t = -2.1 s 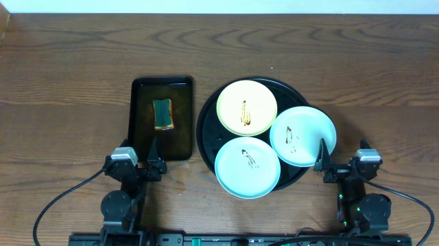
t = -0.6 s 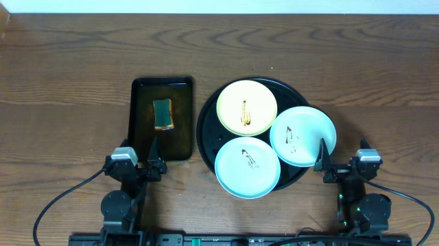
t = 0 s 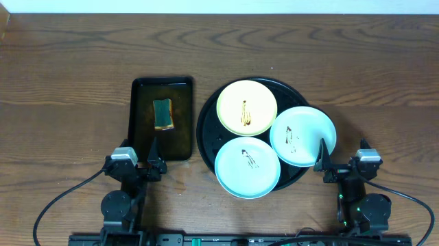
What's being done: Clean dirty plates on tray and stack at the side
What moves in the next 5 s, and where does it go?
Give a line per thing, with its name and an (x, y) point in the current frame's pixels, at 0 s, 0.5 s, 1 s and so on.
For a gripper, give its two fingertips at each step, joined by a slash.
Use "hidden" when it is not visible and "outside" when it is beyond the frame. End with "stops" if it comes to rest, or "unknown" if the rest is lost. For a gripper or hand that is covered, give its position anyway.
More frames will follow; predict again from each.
robot's left gripper: (131, 135)/(160, 136) (132, 135)/(160, 136) (132, 129)/(161, 127) (135, 111)/(164, 108) (147, 90)/(171, 87) (158, 104)/(177, 102) (162, 103)/(179, 103) (166, 104)/(176, 104) (170, 105)/(171, 105) stops
robot's right gripper: (323, 140)/(360, 140) (322, 140)/(359, 141) (322, 129)/(357, 133) (312, 123)/(346, 128) (321, 125)/(356, 132) (321, 125)/(356, 132) (321, 125)/(356, 132) (321, 126)/(355, 133) (321, 126)/(355, 133) (331, 127)/(346, 131) (324, 138)/(333, 140)

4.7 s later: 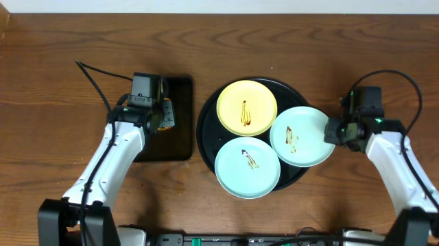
green and orange sponge: (163, 114) (165, 114) (165, 110) (163, 85) (166, 106) (173, 111) (207, 103) (263, 117) (295, 141) (284, 137) (258, 123)
robot's left gripper: (167, 103)/(168, 103) (170, 103)/(171, 103) (169, 100)/(171, 100) (166, 75)/(167, 75) (168, 95)/(169, 95) (177, 103)/(178, 103) (215, 87)/(216, 87) (283, 116)/(284, 117) (308, 138)/(309, 138) (290, 131)/(291, 131) (288, 112)/(289, 112)
robot's right gripper: (327, 132)/(340, 135) (326, 138)/(331, 140) (327, 138)/(327, 138) stops

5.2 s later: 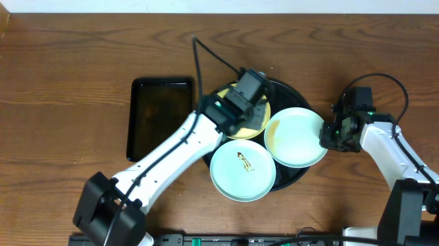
green and orange sponge: (246, 118) (193, 104) (168, 101) (167, 101) (167, 101) (167, 101) (167, 101) (167, 101) (168, 101) (174, 100) (196, 102)
light blue plate: (296, 137) (296, 137) (308, 127) (318, 112) (306, 106) (325, 103) (370, 106) (372, 117) (373, 121) stops
robot's left gripper: (265, 106)/(266, 106) (191, 87)/(193, 87) (170, 86)/(172, 86) (169, 87)/(172, 86) (169, 87)/(172, 86) (169, 87)/(172, 86) (169, 87)/(172, 86) (169, 87)/(172, 86) (169, 87)/(172, 86) (174, 87)/(176, 86) (206, 85)/(207, 85)
robot's right gripper: (326, 141)/(329, 142) (326, 141)/(326, 141) (337, 130)/(337, 130) (357, 107)/(357, 107) (330, 99)/(330, 99) (344, 99)/(344, 99) (404, 117)/(404, 117) (405, 132)/(405, 132) (382, 112)/(393, 121) (295, 97)/(310, 98) (266, 115)/(280, 115)

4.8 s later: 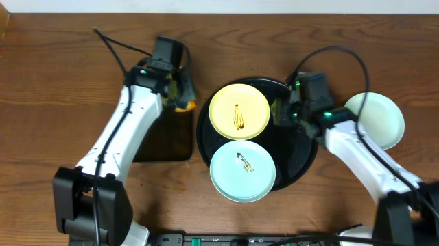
green and orange sponge: (184, 99) (215, 106) (239, 113) (250, 120) (254, 123) (240, 119) (224, 113) (203, 105) (197, 104) stops
yellow plate: (239, 112) (240, 112) (241, 114) (243, 117) (242, 118) (242, 118) (240, 118) (250, 109) (277, 95) (291, 90) (311, 96)
light blue plate: (243, 171) (243, 171) (244, 173) (247, 176) (248, 177) (248, 177) (252, 178) (254, 173) stops
robot's left gripper: (190, 84)/(192, 84) (226, 86)/(227, 86) (250, 104)/(252, 105) (260, 109)/(262, 109) (265, 116)/(266, 116) (250, 113)/(251, 113) (229, 105)/(230, 105) (208, 90)/(209, 90) (202, 90)/(204, 90) stops
robot's right gripper: (273, 107)/(288, 107) (265, 120)/(275, 121) (269, 121)/(272, 121) (270, 121)/(270, 121) (270, 121)/(270, 121) (270, 121)/(270, 121) (269, 119)/(269, 119) (279, 105)/(279, 105) (311, 83)/(311, 83) (313, 77)/(313, 77) (336, 87)/(336, 87)

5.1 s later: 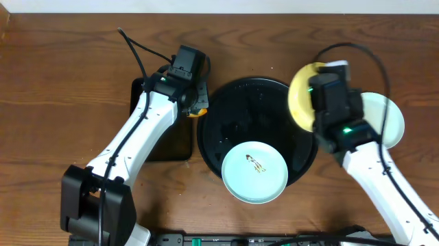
green and orange sponge: (197, 104) (196, 104) (196, 105) (196, 105) (196, 105) (196, 105) (196, 106) (215, 113) (251, 133) (260, 139) (263, 142)
yellow plate: (316, 97) (369, 107) (384, 118) (373, 121) stops
light blue plate: (254, 172) (254, 172) (254, 172) (254, 172) (254, 172) (254, 172) (254, 157) (254, 140) (252, 143) stops
robot's left gripper: (202, 90)/(204, 90) (202, 91)/(203, 91) (202, 92)/(203, 92) (202, 92)/(203, 92) (202, 92)/(203, 92) (202, 92)/(203, 92) (201, 93)/(203, 93) (222, 101)/(223, 101) (262, 124)/(263, 124) (275, 131)/(276, 131) (274, 138)/(275, 138)
robot's right gripper: (347, 91)/(347, 91) (407, 117)/(407, 117) (415, 121)/(421, 126) (359, 110)/(373, 121) (289, 142)/(305, 144) (281, 171)/(292, 172) (284, 159)/(284, 159) (284, 141)/(284, 141) (282, 146)/(282, 146) stops

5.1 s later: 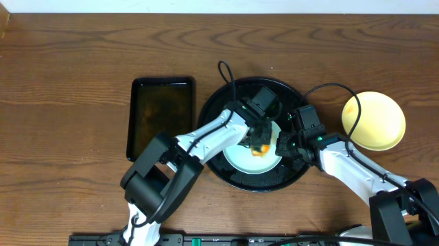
green and orange sponge: (261, 142) (235, 130) (207, 109) (175, 113) (175, 122) stops
light blue plate: (252, 143) (252, 143) (252, 143) (252, 143) (252, 143) (252, 143) (252, 143) (253, 143) (255, 138) (266, 123) (281, 111)
robot's left gripper: (268, 135)/(269, 135) (243, 120)/(244, 120) (212, 95)/(213, 95) (172, 93)/(173, 93) (179, 111)/(180, 110) (170, 112)/(171, 112) (176, 114)/(177, 113) (166, 112)/(184, 111) (158, 104)/(182, 102) stops
robot's right gripper: (282, 146)/(282, 146) (282, 146)/(282, 146) (282, 147)/(282, 147) (282, 147)/(282, 147) (282, 147)/(282, 147) (283, 147)/(283, 147) (283, 147)/(283, 147) (283, 147)/(283, 147) (282, 139)/(282, 139) (299, 115)/(299, 115) (306, 99)/(306, 99)

